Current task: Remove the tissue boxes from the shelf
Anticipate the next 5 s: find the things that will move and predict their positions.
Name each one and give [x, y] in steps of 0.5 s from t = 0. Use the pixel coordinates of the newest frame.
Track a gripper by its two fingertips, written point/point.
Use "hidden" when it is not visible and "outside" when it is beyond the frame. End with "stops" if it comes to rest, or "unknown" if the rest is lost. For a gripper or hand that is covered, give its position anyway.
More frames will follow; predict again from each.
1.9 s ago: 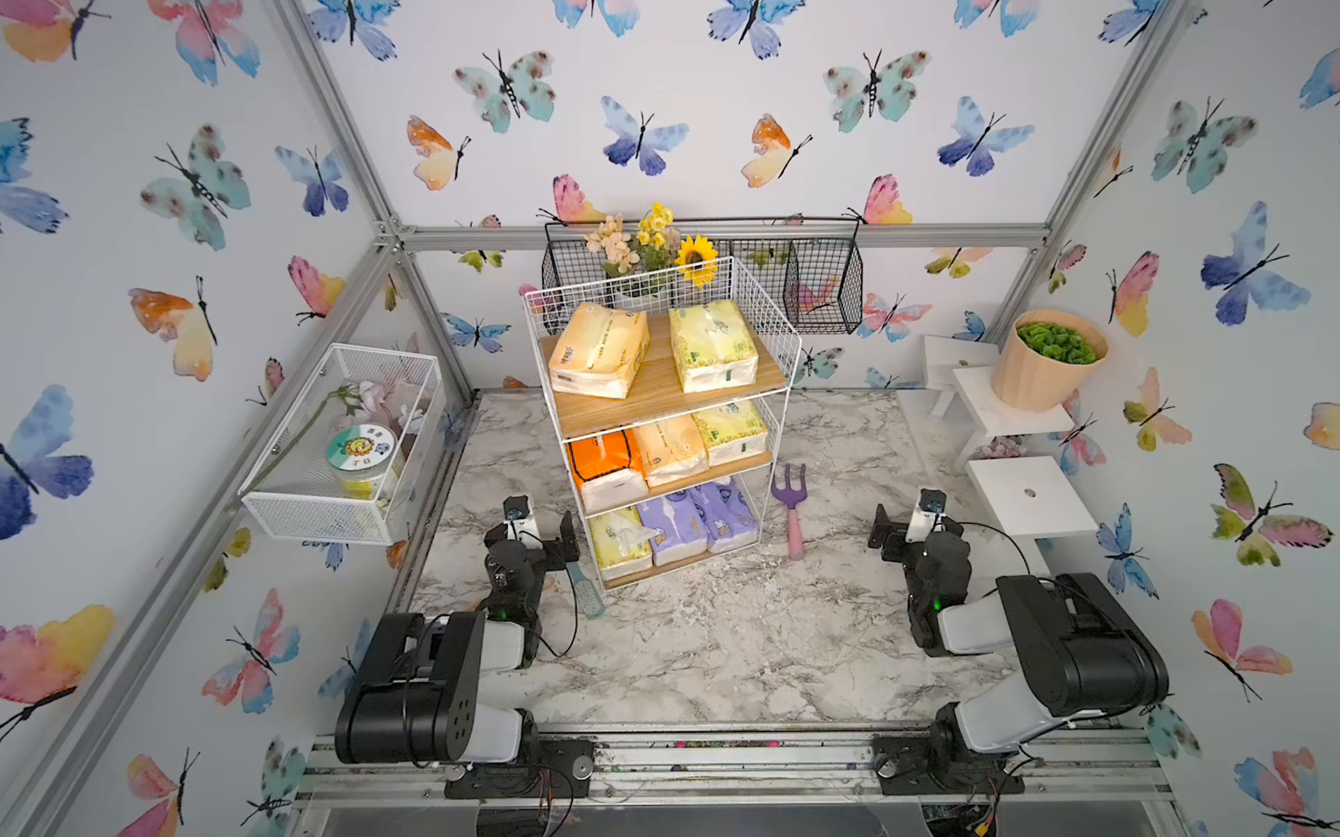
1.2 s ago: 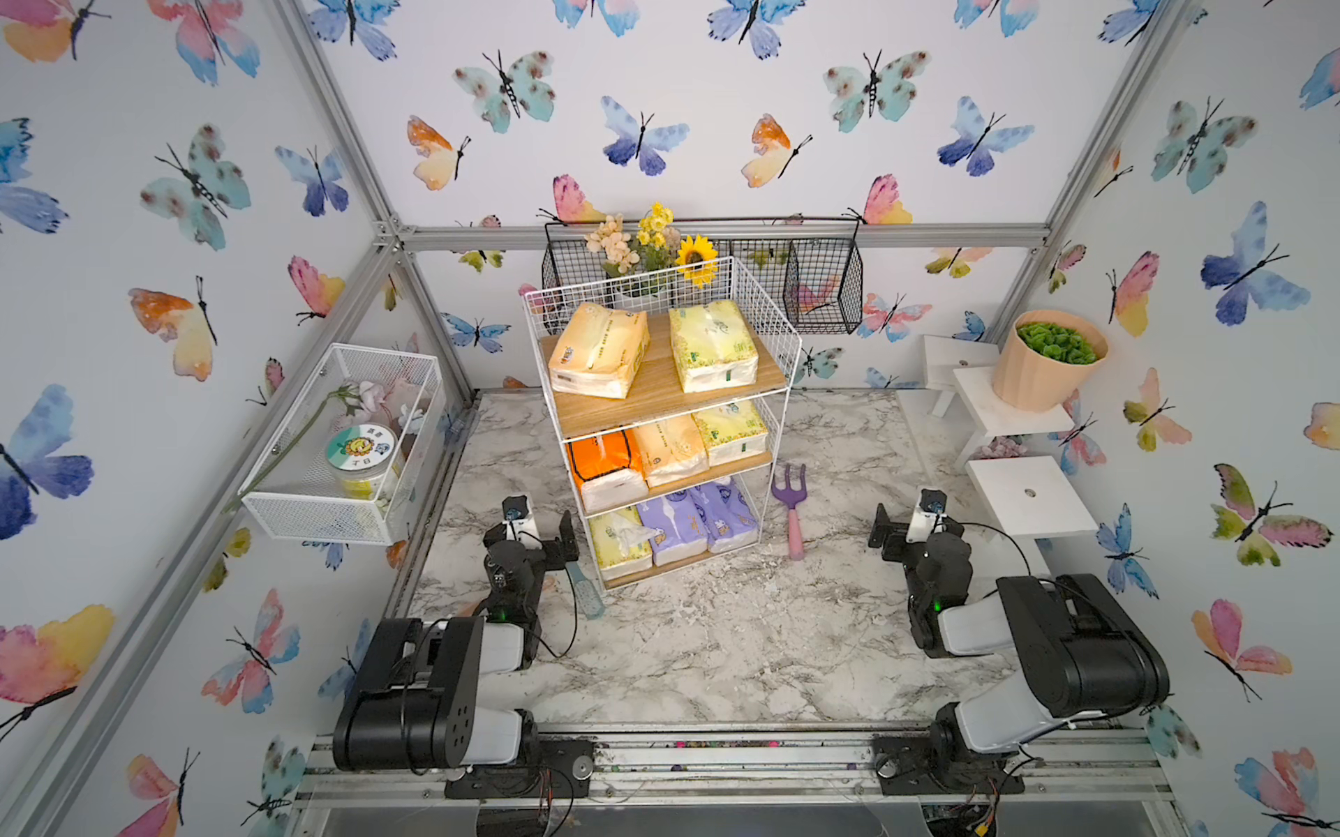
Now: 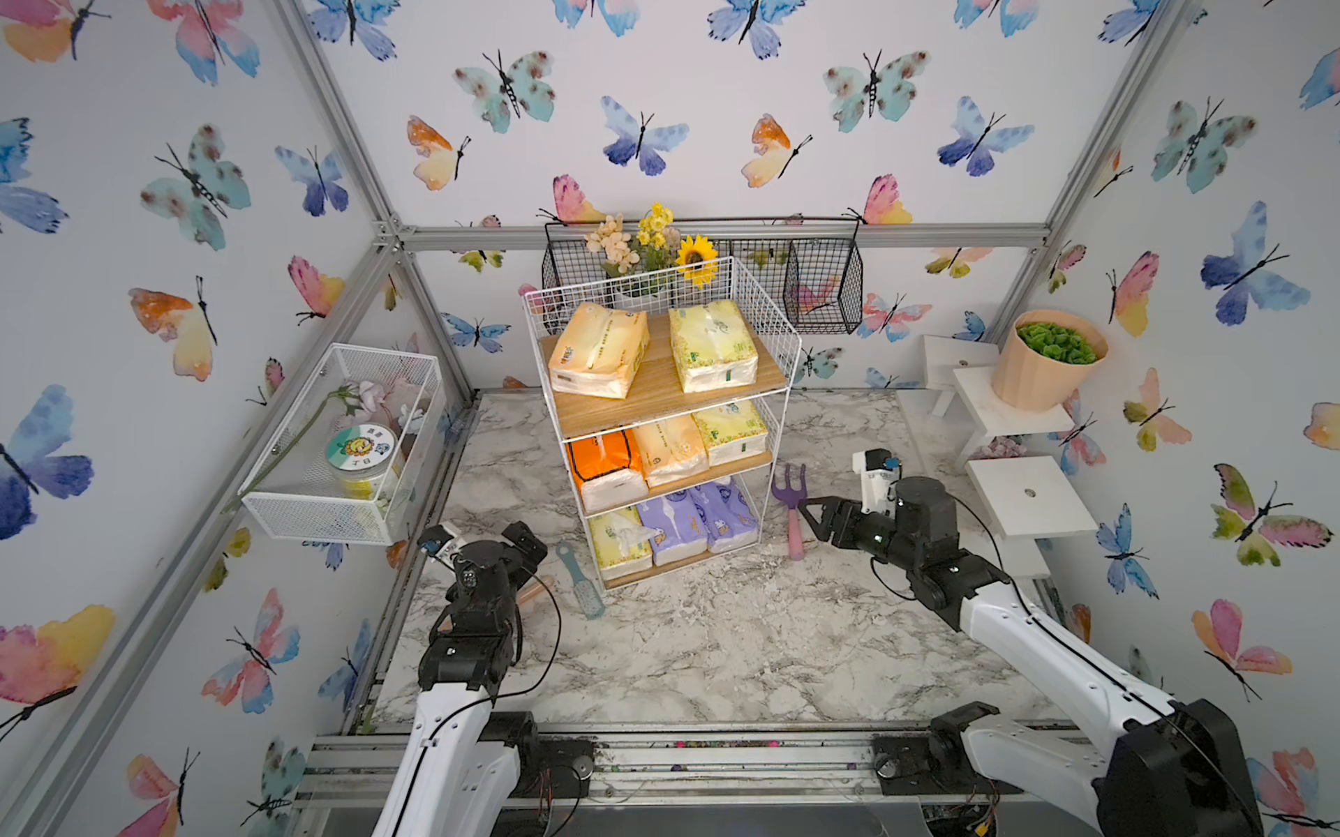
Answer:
yellow-green tissue pack: [712, 345] [712, 345] [712, 345] [712, 345] [712, 345] [711, 345] [718, 349] [730, 355] [723, 358] [718, 360] [727, 372]
robot's left gripper: [483, 565]/[523, 523] [499, 568]/[535, 528] [500, 563]/[536, 526] [498, 559]/[534, 522] [497, 557]/[533, 520] [489, 548]/[525, 512] [476, 506]/[512, 483] [513, 451]/[530, 434] [553, 439]/[558, 425] [680, 456]/[705, 445] [702, 434]/[724, 413]
robot's right gripper: [802, 499]/[824, 502] [785, 472]/[803, 467] [798, 408]/[814, 398] [770, 376]/[785, 369] [754, 354]/[772, 350] [748, 352]/[759, 351] [760, 353]/[760, 353] [777, 362]/[777, 362] [766, 365]/[766, 365] [764, 370]/[764, 370] [782, 386]/[782, 386]

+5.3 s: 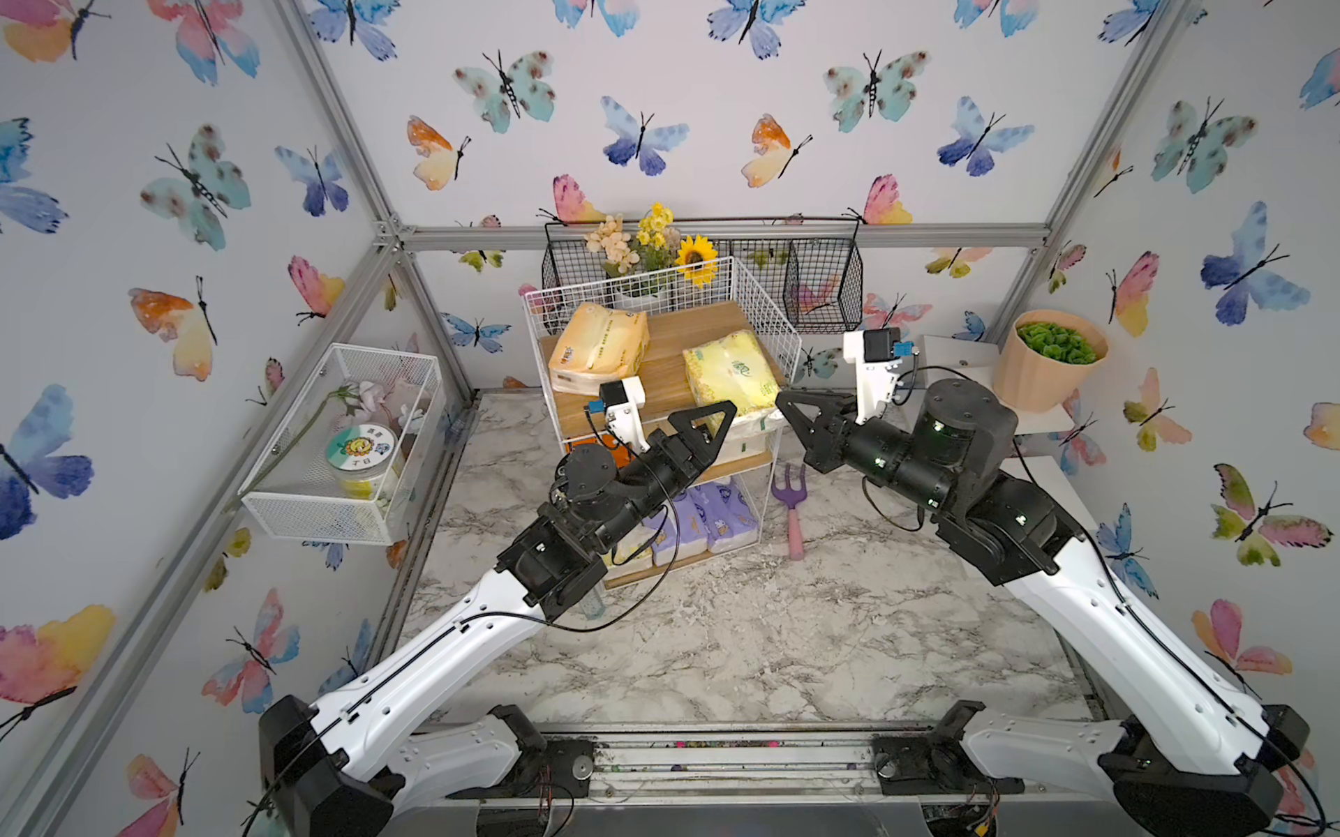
yellow-green tissue pack: [733, 379] [745, 389] [781, 436] [776, 543] [791, 619] [841, 639] [860, 652] [850, 659] stops
robot's left gripper: [715, 425]/[731, 404] [729, 410]/[735, 401] [756, 438]/[763, 433] [769, 585]/[778, 582] [771, 627]/[780, 623] [833, 647]/[843, 644] [841, 665]/[860, 658] [782, 656]/[821, 638] [698, 620]/[731, 600] [640, 604]/[668, 578] [633, 612]/[661, 585]
robot's right gripper: [782, 398]/[783, 398] [792, 415]/[793, 415] [818, 437]/[845, 426] [872, 446]/[901, 443] [829, 504]/[858, 509] [855, 499]/[882, 505] [852, 501]/[880, 506] [833, 503]/[860, 507] [751, 483]/[768, 478] [687, 417]/[703, 403] [629, 376]/[651, 360]

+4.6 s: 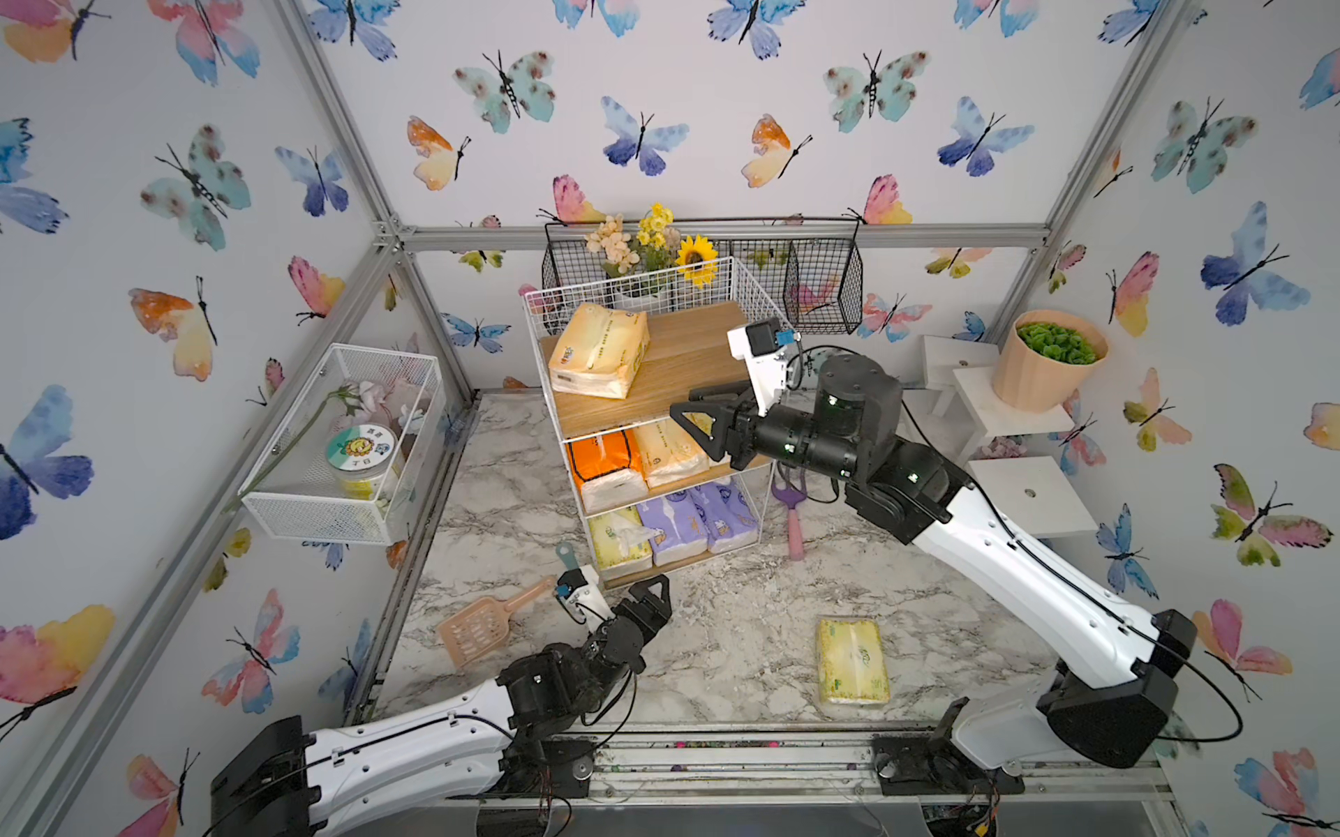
pale orange tissue pack: [599, 349] [599, 349] [599, 349] [595, 347] [595, 347] [625, 369] [662, 393] [690, 410] [698, 414] [702, 421] [712, 429]
robot's left gripper: [638, 605]/[666, 579] [633, 612]/[661, 585] [634, 612]/[661, 585] [635, 613]/[663, 586] [635, 612]/[663, 586] [635, 584]/[658, 558] [623, 535]/[646, 521] [662, 476]/[681, 467] [661, 450]/[682, 424] [679, 446]/[692, 426] [697, 446]/[702, 439]
robot's right gripper: [674, 410]/[691, 395] [622, 371]/[646, 355] [609, 372]/[634, 356] [604, 371]/[629, 357] [620, 363]/[620, 363] [659, 382]/[659, 381] [700, 422]/[700, 422] [723, 437]/[724, 436] [735, 446]/[736, 446] [740, 451]/[740, 451] [741, 462]/[762, 443]

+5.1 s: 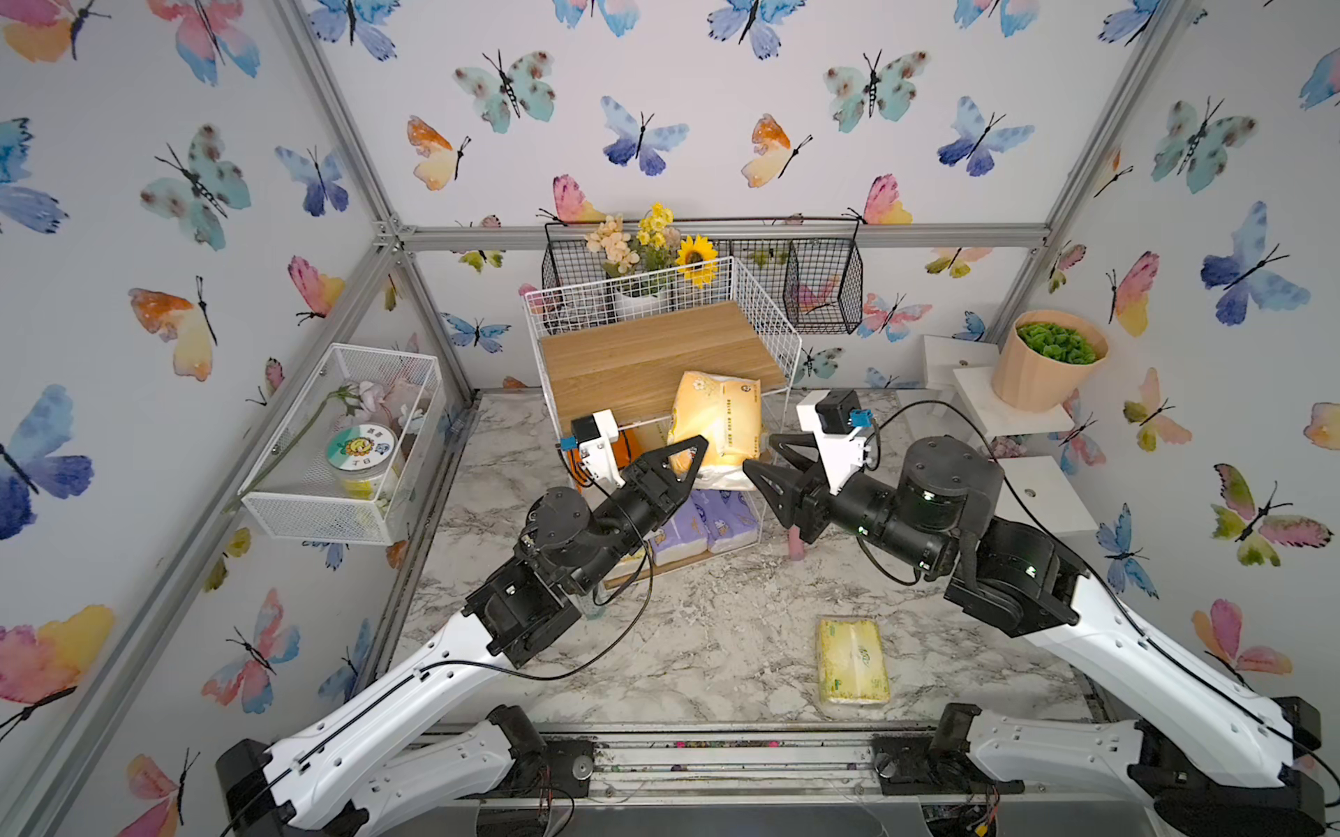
yellow-green tissue pack: [850, 659] [850, 659] [850, 659] [850, 659] [850, 659] [850, 659] [850, 659] [869, 656] [900, 648] stops
pale orange tissue pack: [714, 431] [762, 557] [746, 613] [768, 646] [784, 657] [780, 661] [779, 663] [806, 655] [839, 650] stops
robot's left gripper: [700, 448]/[704, 441] [738, 565]/[746, 562] [712, 645]/[720, 639] [749, 653]/[758, 647] [750, 673]/[790, 643] [695, 637]/[743, 625] [726, 678]/[756, 679] [776, 677]/[787, 676] [818, 667]/[829, 665] [773, 641]/[796, 635] [657, 602]/[676, 587]
robot's right gripper: [747, 465]/[772, 441] [807, 476]/[835, 453] [778, 502]/[808, 489] [775, 506]/[806, 497] [792, 499]/[823, 491] [791, 503]/[822, 496] [787, 506]/[818, 499] [796, 509]/[826, 502] [801, 512]/[832, 505] [783, 507]/[811, 500] [696, 506]/[714, 498]

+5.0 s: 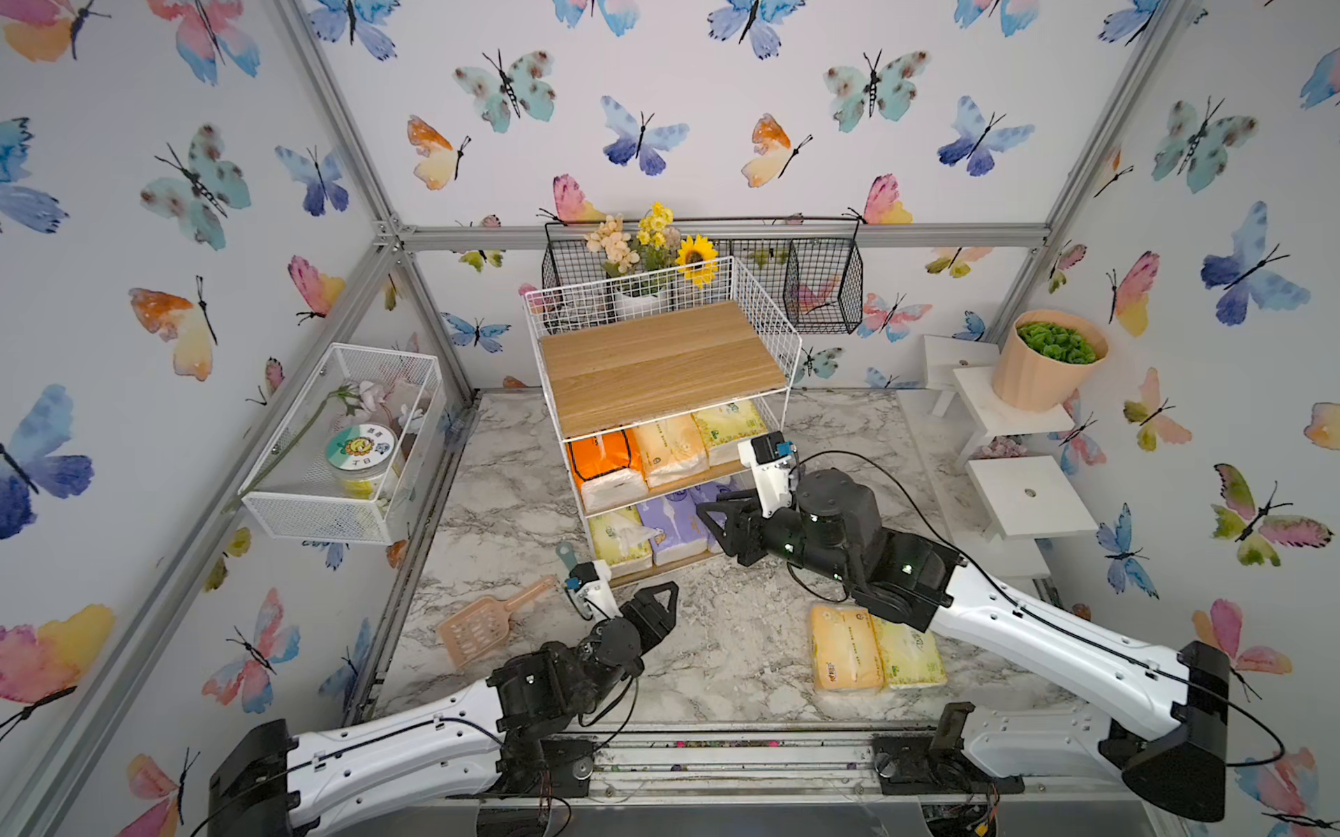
bright orange tissue pack: [605, 460] [605, 460] [605, 460] [605, 460] [603, 460] [607, 467] [611, 475] [617, 482] [619, 486] [617, 490] [616, 509]
robot's left gripper: [657, 602]/[676, 587] [615, 615]/[630, 594] [608, 622]/[623, 600] [605, 623]/[620, 601] [603, 619]/[618, 595] [572, 593]/[580, 560] [585, 566]/[586, 534] [599, 533]/[601, 499] [619, 517]/[617, 491] [617, 514]/[617, 500] [603, 529]/[607, 517]
robot's right gripper: [696, 506]/[714, 498] [649, 488]/[666, 483] [634, 474]/[649, 473] [619, 463]/[635, 463] [625, 467]/[625, 467] [635, 467]/[635, 467] [639, 486]/[639, 486] [652, 494]/[652, 494] [658, 502]/[658, 502] [652, 510]/[665, 507] [682, 506]/[702, 498]

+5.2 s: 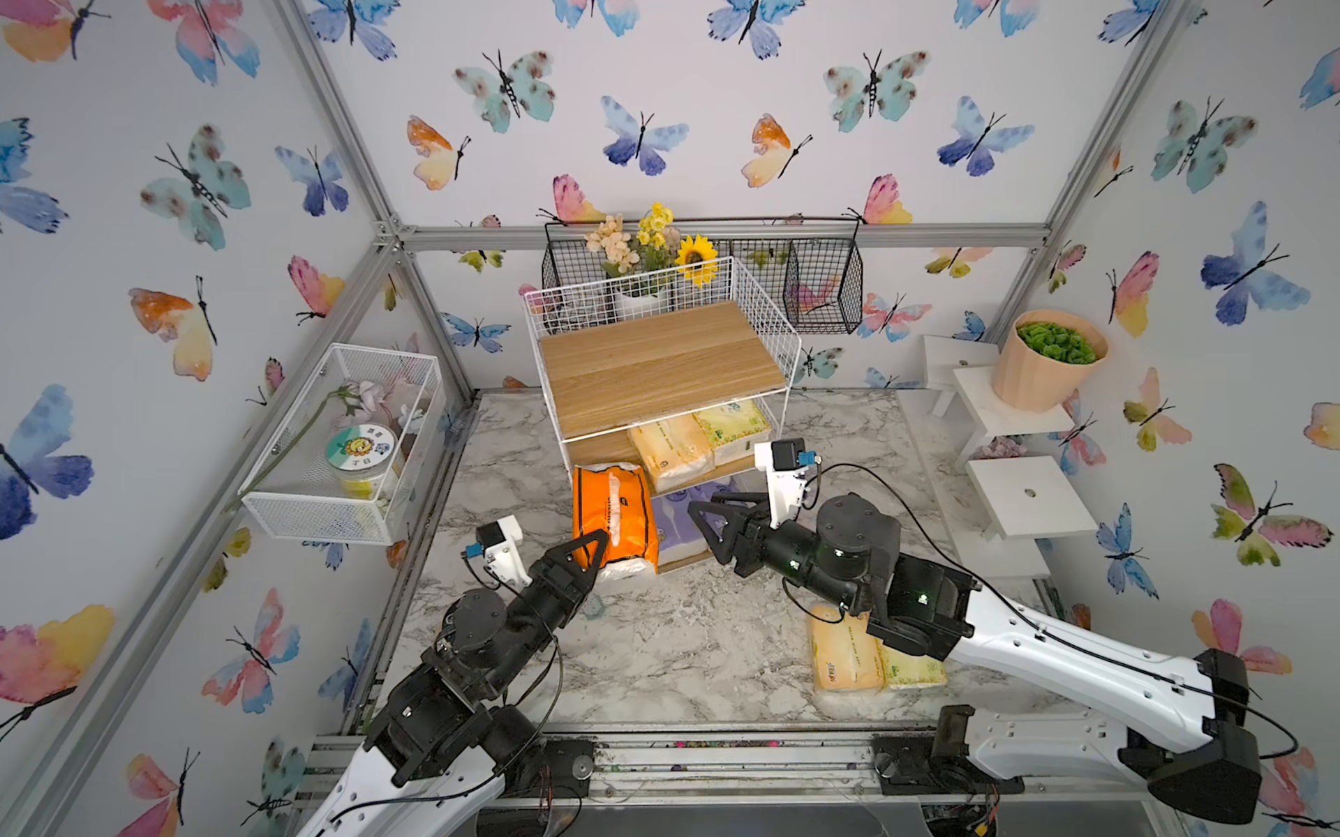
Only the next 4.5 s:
bright orange tissue pack: [616, 521] [624, 565] [643, 600] [687, 624] [739, 636] [762, 645] [766, 657] [767, 657] [781, 654] [808, 647]
robot's left gripper: [599, 544]/[605, 533] [604, 582]/[609, 575] [628, 624]/[633, 616] [678, 655]/[685, 649] [724, 651]/[735, 647] [752, 670]/[785, 653] [686, 660]/[725, 636] [718, 665]/[747, 657] [751, 661]/[763, 659] [782, 653]/[792, 650]
robot's right gripper: [690, 505]/[711, 497] [711, 505]/[732, 497] [720, 509]/[743, 503] [719, 513]/[743, 509] [733, 512]/[757, 509] [740, 514]/[765, 512] [737, 526]/[763, 523] [733, 536]/[758, 532] stops

